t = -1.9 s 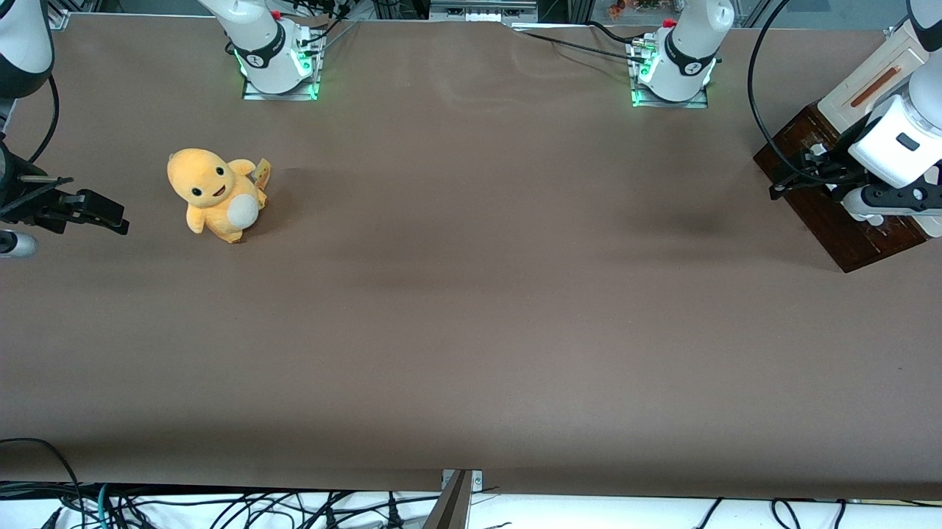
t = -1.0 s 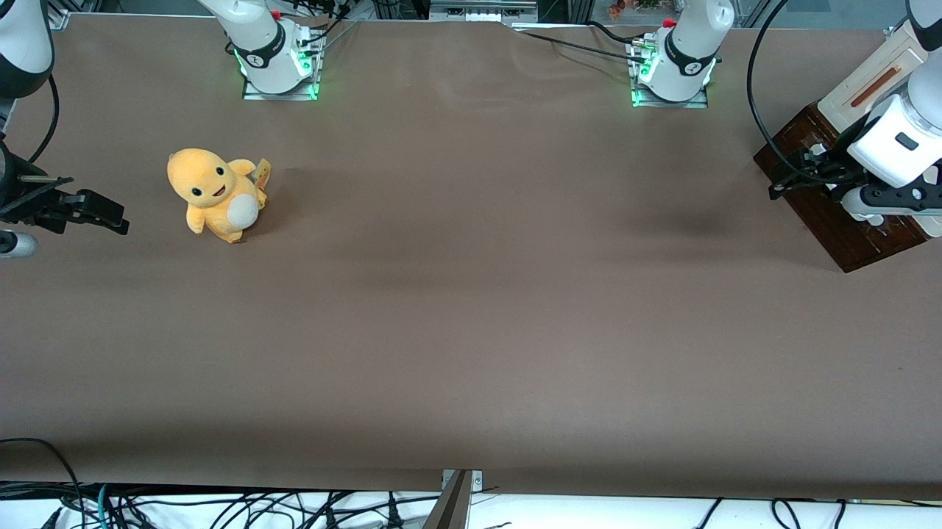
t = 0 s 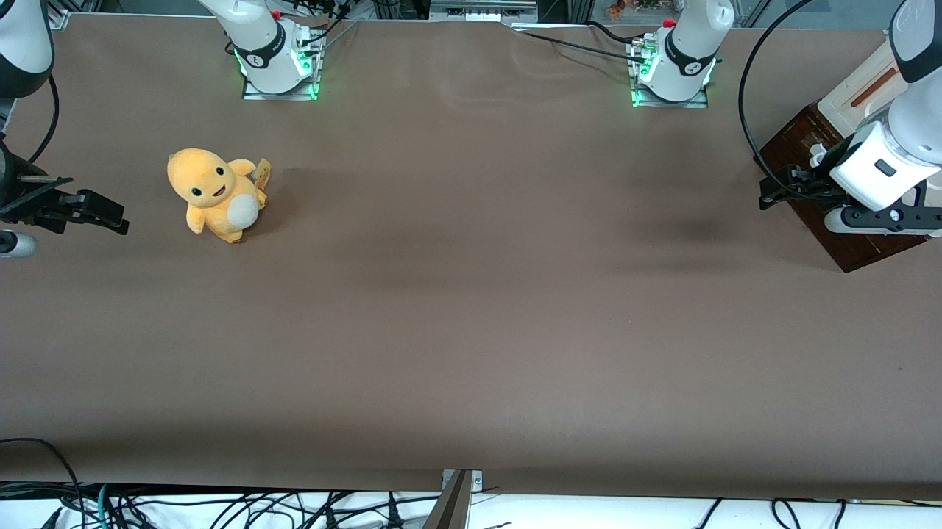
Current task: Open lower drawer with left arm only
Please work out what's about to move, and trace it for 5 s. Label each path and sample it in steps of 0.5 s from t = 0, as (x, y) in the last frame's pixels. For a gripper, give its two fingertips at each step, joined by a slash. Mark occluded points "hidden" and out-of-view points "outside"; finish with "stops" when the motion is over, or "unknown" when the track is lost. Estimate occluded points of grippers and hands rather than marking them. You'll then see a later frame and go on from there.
gripper: (762, 204)/(818, 205) (760, 193)/(819, 194) (783, 210)/(844, 208) (742, 207)/(786, 193) (781, 193)/(816, 177) (809, 188)/(841, 170) (819, 186)/(848, 168) (832, 183)/(851, 171) (835, 181)/(842, 176) stops

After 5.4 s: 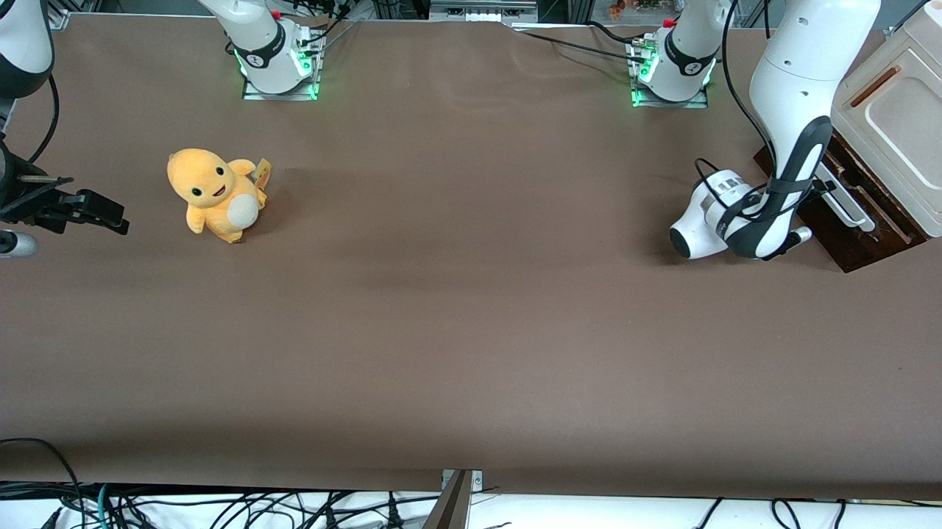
dark wooden lower drawer with white handle: (852, 184) (846, 188) (842, 190) stops
gripper: (827, 187)/(833, 183) (815, 194)/(820, 190) (810, 197)/(815, 193) (801, 200)/(807, 196) (799, 200)/(804, 197) (792, 205)/(809, 193) (781, 215)/(812, 198) (753, 228)/(795, 212) (728, 229)/(777, 215) (714, 222)/(767, 213) (731, 213)/(788, 211)

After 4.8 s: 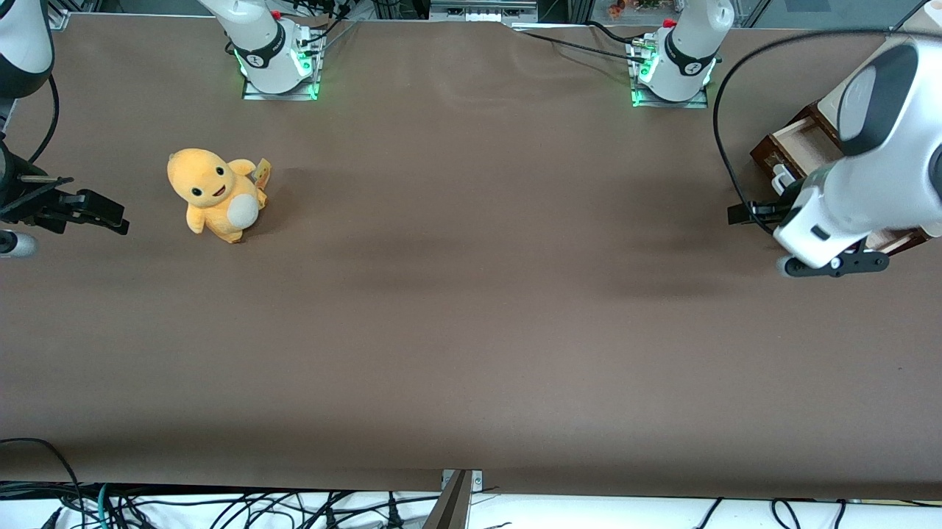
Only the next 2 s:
gripper: (735, 218)/(790, 213) (741, 192)/(798, 198) (768, 172)/(827, 177) (765, 169)/(824, 167) (763, 173)/(821, 170)

